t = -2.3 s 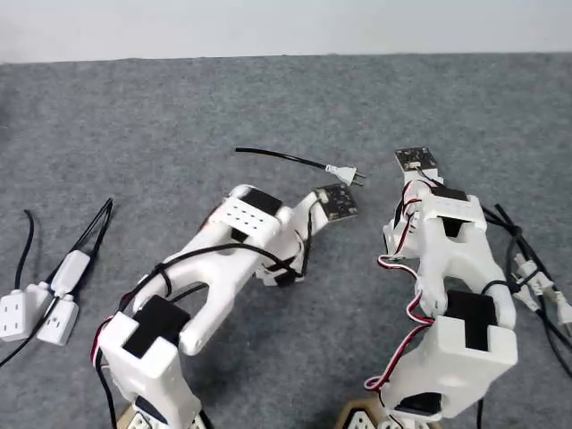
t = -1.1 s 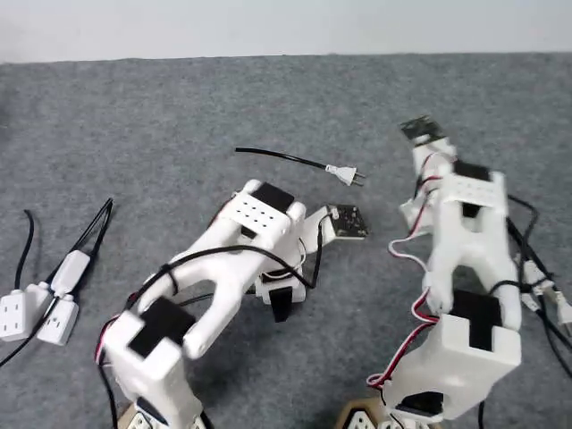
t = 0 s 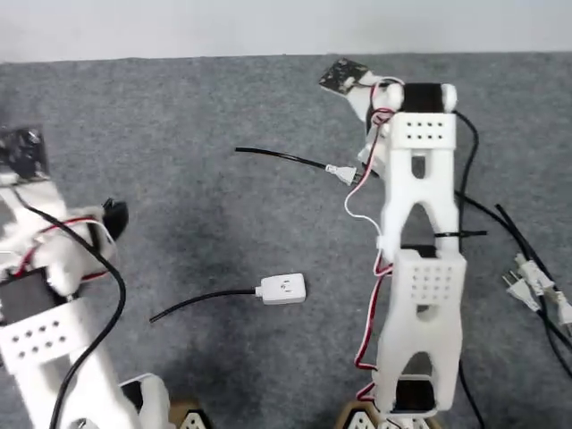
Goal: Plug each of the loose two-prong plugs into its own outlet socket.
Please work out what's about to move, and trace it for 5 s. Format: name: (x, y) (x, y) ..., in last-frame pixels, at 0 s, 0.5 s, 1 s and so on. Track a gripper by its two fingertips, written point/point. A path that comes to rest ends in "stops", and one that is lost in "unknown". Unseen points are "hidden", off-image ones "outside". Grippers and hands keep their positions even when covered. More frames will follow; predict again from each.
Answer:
white two-prong plug with black cord: (311, 164) (311, 164) (311, 164) (350, 157) (390, 150) (405, 179) (415, 217) (423, 249) (423, 257) (424, 264) (426, 264)
left gripper: (123, 204)/(107, 202) (151, 234)/(111, 243) (149, 228)/(109, 241) (153, 229)/(114, 241) (157, 230)/(119, 241) stops
right gripper: (370, 181)/(384, 161) (350, 188)/(352, 159) (344, 186)/(345, 166) (381, 187)/(386, 171) (418, 188)/(426, 176) (415, 214)/(423, 203) (402, 247)/(410, 236) (397, 272)/(404, 260) (424, 272)/(428, 252) (450, 271)/(453, 245) (436, 271)/(439, 243)

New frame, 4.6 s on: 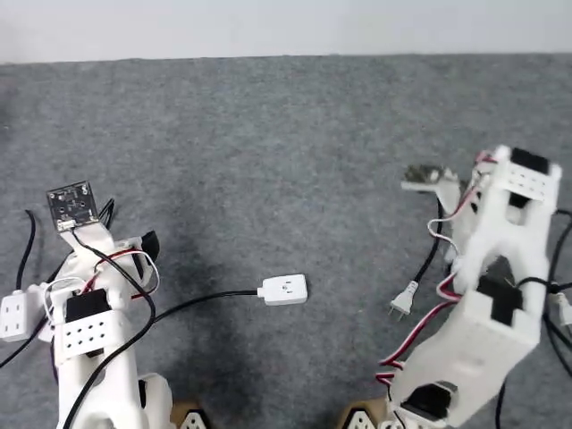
white two-prong plug with black cord: (424, 265) (426, 263) (429, 261) (432, 258) (433, 259) (434, 259) (433, 259) stops
left gripper: (155, 231)/(121, 242) (154, 231)/(121, 242) (154, 230)/(121, 242) (154, 229)/(121, 241) (157, 230)/(124, 241) (160, 232)/(127, 241) (177, 235)/(141, 242) (215, 247)/(179, 248) (276, 299)/(250, 271) (286, 330)/(270, 282) (291, 323)/(277, 276)
right gripper: (456, 271)/(458, 243) (431, 271)/(434, 243) (406, 271)/(411, 242) (382, 272)/(388, 241) (384, 274)/(389, 243) (386, 277)/(391, 244) (386, 276)/(392, 245) (384, 273)/(393, 245) (387, 269)/(397, 247) (393, 265)/(402, 248) (394, 265)/(403, 248)

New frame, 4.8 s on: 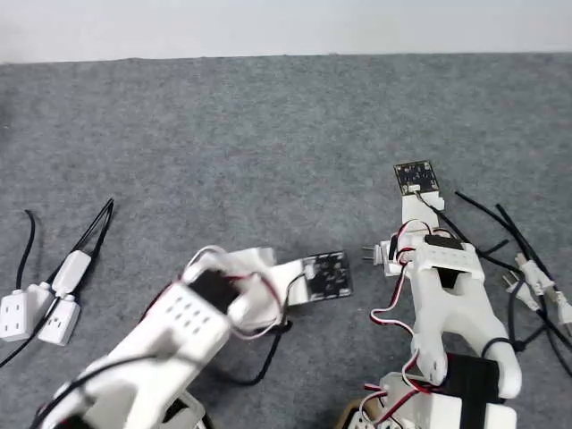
white outlet socket with black cord: hidden (245, 293) (245, 293) (245, 293) (245, 293) (245, 293) (243, 292) (241, 289) (240, 285) (238, 282) (233, 281)
left gripper: (290, 325)/(275, 277) (292, 319)/(280, 275) (286, 310)/(279, 270) (278, 309)/(277, 269) (280, 323)/(279, 275) (278, 320)/(278, 274) (272, 318)/(275, 273) (269, 306)/(271, 266) (267, 294)/(267, 259) (265, 282)/(263, 253) (266, 279)/(259, 253)

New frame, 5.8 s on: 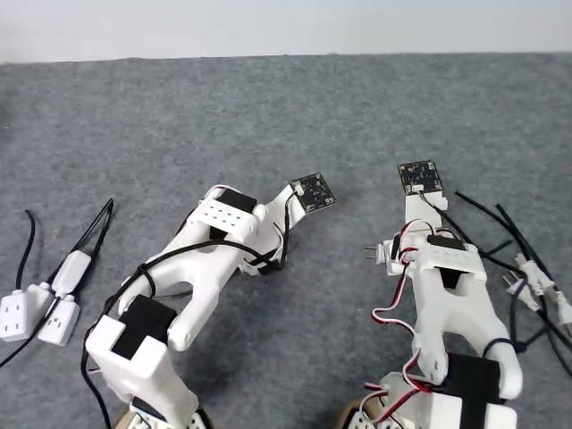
white outlet socket with black cord: (225, 280) (232, 289) (238, 304) stops
left gripper: (267, 273)/(253, 252) (272, 291)/(265, 268) (275, 320)/(277, 291) (291, 292)/(286, 258) (286, 181)/(261, 161) (160, 152)/(131, 153) (155, 210)/(129, 215) (173, 238)/(150, 243) (180, 241)/(157, 246) (186, 243)/(164, 247) (188, 243)/(165, 248)
right gripper: (395, 265)/(404, 248) (395, 265)/(404, 248) (395, 265)/(404, 248) (399, 265)/(408, 248) (399, 267)/(411, 248) (398, 265)/(411, 246) (399, 257)/(414, 237) (402, 272)/(408, 243) (399, 273)/(402, 244) (394, 265)/(397, 243) (391, 266)/(394, 245)

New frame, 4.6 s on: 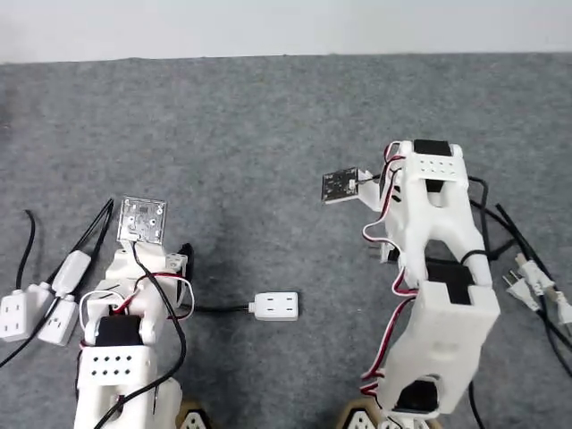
white two-prong plug with black cord: (435, 259) (435, 259) (435, 259) (437, 264) (434, 269) (416, 276) (397, 283) (377, 291) (361, 297) (361, 289) (358, 279)
left gripper: (188, 243)/(165, 248) (188, 243)/(165, 248) (188, 243)/(165, 248) (193, 244)/(170, 248) (202, 243)/(178, 246) (229, 236)/(203, 236) (256, 229)/(227, 227) (278, 225)/(247, 219) (278, 228)/(248, 221) stops
right gripper: (393, 263)/(396, 243) (391, 267)/(393, 246) (392, 265)/(394, 246) (391, 268)/(394, 249) (386, 270)/(389, 252) (366, 272)/(370, 254) (346, 274)/(351, 256) (325, 278)/(331, 261) (311, 286)/(317, 268) (311, 277)/(317, 259) (307, 268)/(314, 250)

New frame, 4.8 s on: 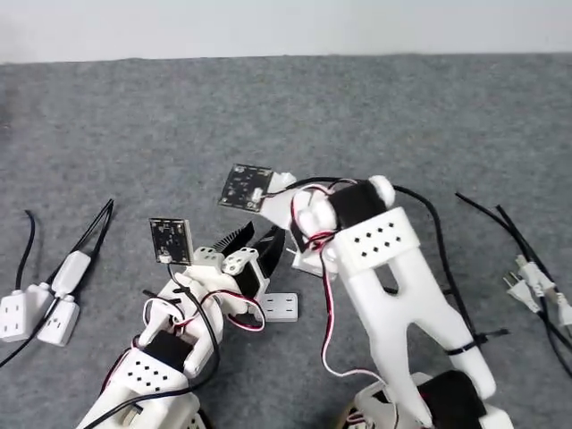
white two-prong plug with black cord: (357, 279) (358, 280) (359, 281) (359, 282) hidden hidden hidden (315, 256) (313, 264) (310, 277) (309, 285)
left gripper: (282, 226)/(251, 222) (281, 229)/(251, 223) (279, 231)/(252, 224) (277, 233)/(252, 225) (273, 233)/(252, 225) (260, 222)/(237, 217) (169, 218)/(148, 222) (134, 232)/(114, 241) (143, 238)/(123, 246) (148, 239)/(129, 247) (149, 240)/(130, 247)
right gripper: (308, 266)/(315, 248) (306, 269)/(312, 252) (303, 273)/(309, 255) (299, 274)/(305, 256) (292, 272)/(299, 254) (301, 267)/(308, 249) (297, 258)/(304, 241) (291, 274)/(294, 256) (287, 293)/(288, 274) (280, 303)/(283, 286) (279, 313)/(283, 295)

